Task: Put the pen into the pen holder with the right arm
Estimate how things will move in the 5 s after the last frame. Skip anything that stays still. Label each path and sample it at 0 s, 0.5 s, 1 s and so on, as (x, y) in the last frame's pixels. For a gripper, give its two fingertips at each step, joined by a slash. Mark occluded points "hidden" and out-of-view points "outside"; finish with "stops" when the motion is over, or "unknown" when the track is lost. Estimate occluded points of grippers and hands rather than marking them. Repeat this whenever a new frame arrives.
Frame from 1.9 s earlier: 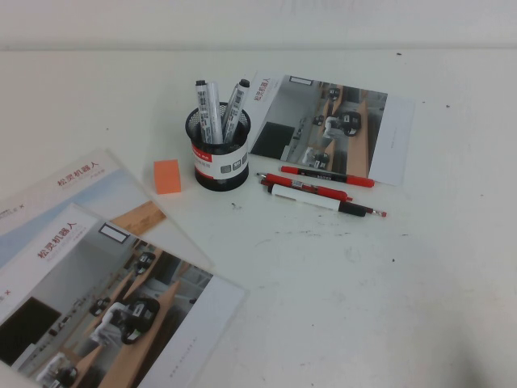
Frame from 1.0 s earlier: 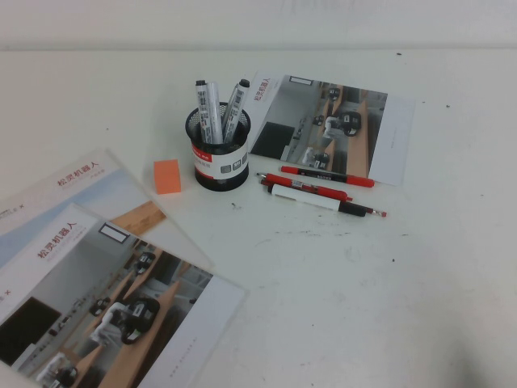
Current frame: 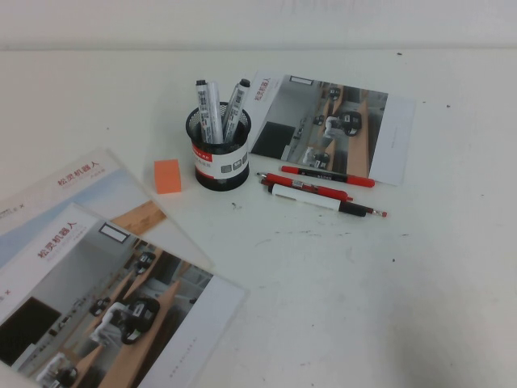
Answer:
white marker with black cap: (317, 200) (317, 200) (317, 200) (317, 200) (317, 200) (317, 200) (316, 201) (311, 205) (302, 211) (293, 218) (295, 209)
robot's left gripper: (0, 374)/(0, 374) (3, 374)/(3, 374) (4, 374)/(4, 374) (5, 374)/(5, 374) (13, 375)/(13, 375) stops
robot's right gripper: outside (477, 181)/(477, 181) (345, 207)/(345, 207) (290, 191)/(304, 168) (290, 190)/(302, 169) (299, 202)/(309, 181) (301, 204)/(308, 188) (305, 203)/(308, 196) (284, 211)/(287, 206) (279, 224)/(291, 205) (286, 219)/(290, 211)

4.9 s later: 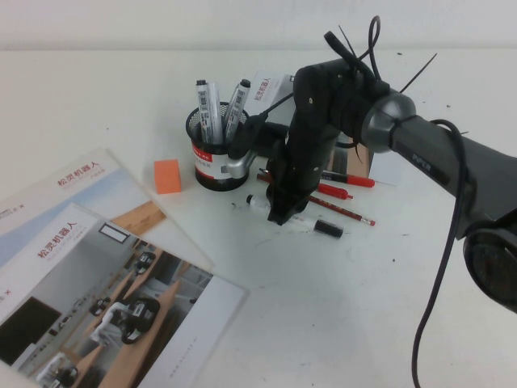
white marker with black cap: (295, 216) (298, 183) (254, 126) (268, 120) (273, 113) (258, 98) (242, 84) (228, 90) (215, 96) (217, 110) (219, 124)
robot's right gripper: (285, 220)/(289, 212) (280, 178)/(286, 171) (235, 120)/(242, 111) (262, 116)/(272, 106) (253, 113)/(266, 105) (261, 83)/(273, 76) (220, 62)/(231, 56) (208, 63)/(218, 58) (210, 87)/(221, 82) (202, 82)/(233, 68) (288, 106)/(288, 106)

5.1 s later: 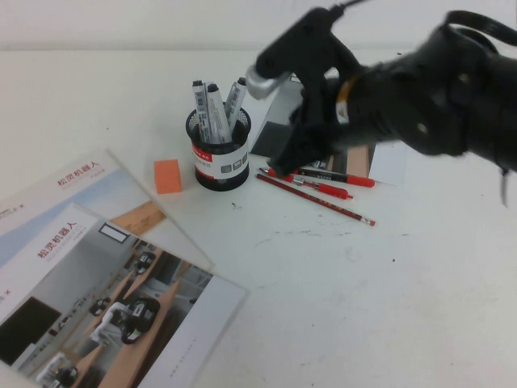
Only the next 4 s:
robot's right gripper: (297, 128)/(297, 128) (377, 171)/(377, 171) (483, 278)/(484, 278) outside outside outside outside stops

